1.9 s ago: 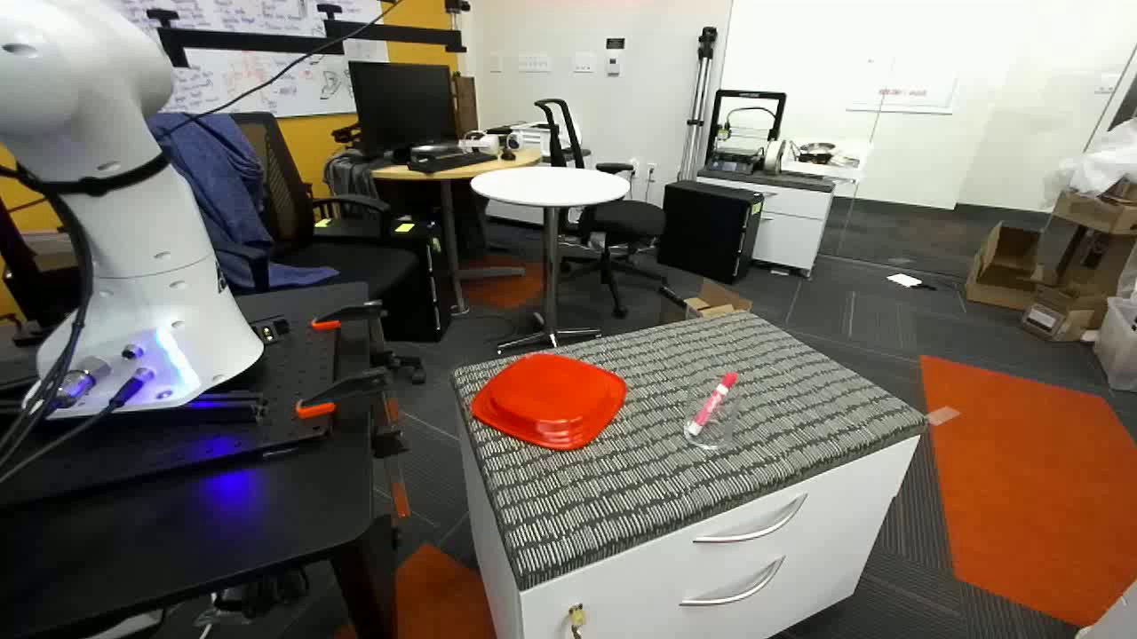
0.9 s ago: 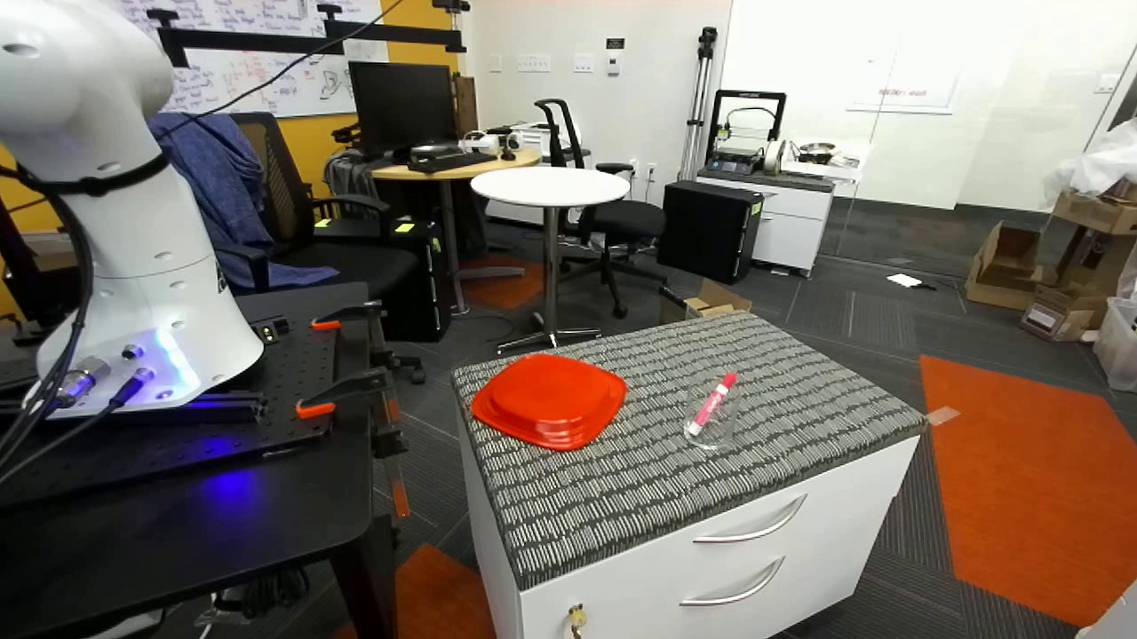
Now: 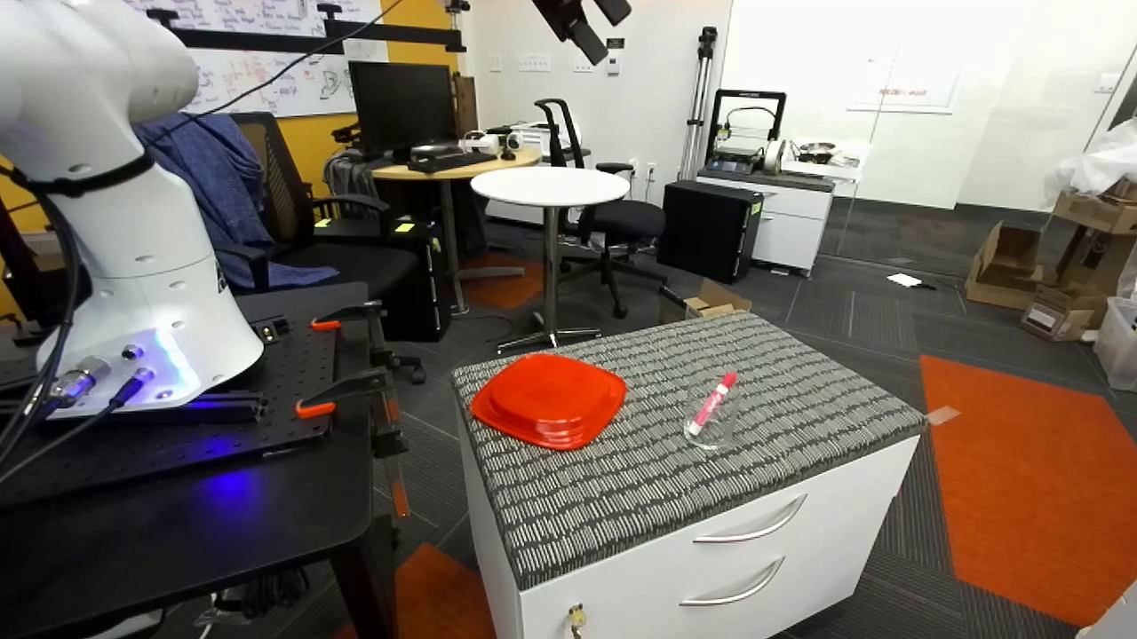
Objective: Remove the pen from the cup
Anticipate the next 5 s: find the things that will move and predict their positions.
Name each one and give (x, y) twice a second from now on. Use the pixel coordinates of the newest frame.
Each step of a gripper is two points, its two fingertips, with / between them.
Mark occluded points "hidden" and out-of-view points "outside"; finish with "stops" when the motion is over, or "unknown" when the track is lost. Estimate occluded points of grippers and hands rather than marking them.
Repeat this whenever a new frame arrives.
gripper: (626, 19)/(604, 57) (661, 79)/(632, 101) (686, 139)/(654, 150) (707, 205)/(674, 206) (711, 230)/(678, 227) (720, 226)/(684, 227) (727, 247)/(692, 242) (725, 305)/(692, 290) (725, 333)/(691, 314) (734, 350)/(699, 330) (724, 376)/(701, 360)

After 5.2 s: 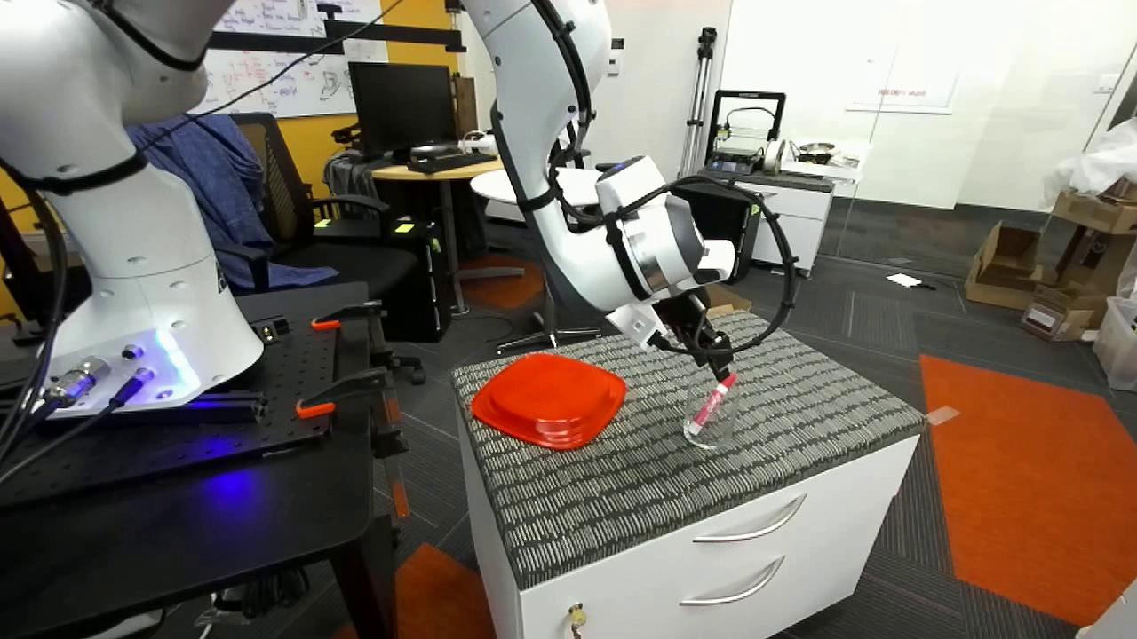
pink and white marker pen: (712, 405) (712, 405) (712, 405) (713, 404) (714, 403) (715, 403) (716, 403) (716, 403) (718, 389) (721, 372) (727, 327)
gripper: (722, 376)/(703, 362) (719, 379)/(699, 364) (719, 385)/(698, 370) (743, 393)/(722, 376) (755, 390)/(732, 373) (755, 386)/(732, 369) (752, 383)/(731, 366) (744, 377)/(738, 372) (744, 372)/(741, 369) (749, 345)/(745, 342) (751, 286)/(747, 285)

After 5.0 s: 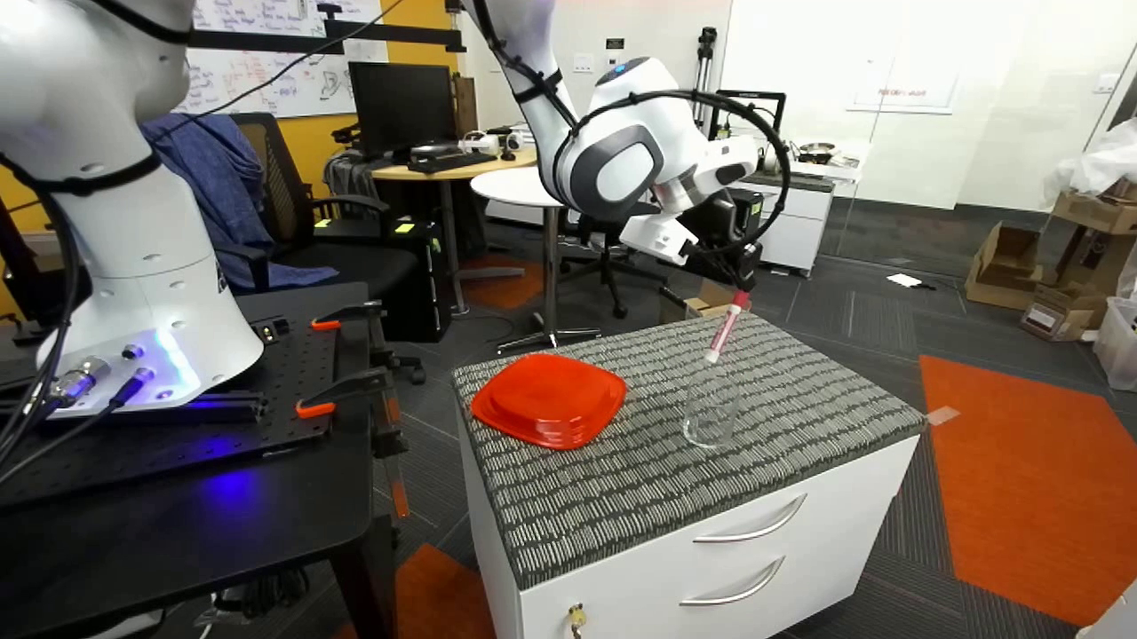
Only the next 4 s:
pink and white marker pen: (727, 327) (712, 305) (684, 309) (673, 323) (672, 334) (687, 362) stops
gripper: (751, 286)/(747, 285) (734, 266)/(730, 265) (705, 277)/(701, 275) (698, 296)/(694, 294) (691, 301)/(687, 299) (702, 304)/(679, 293) (740, 301)/(700, 289) (781, 273)/(735, 273) (794, 253)/(746, 261)

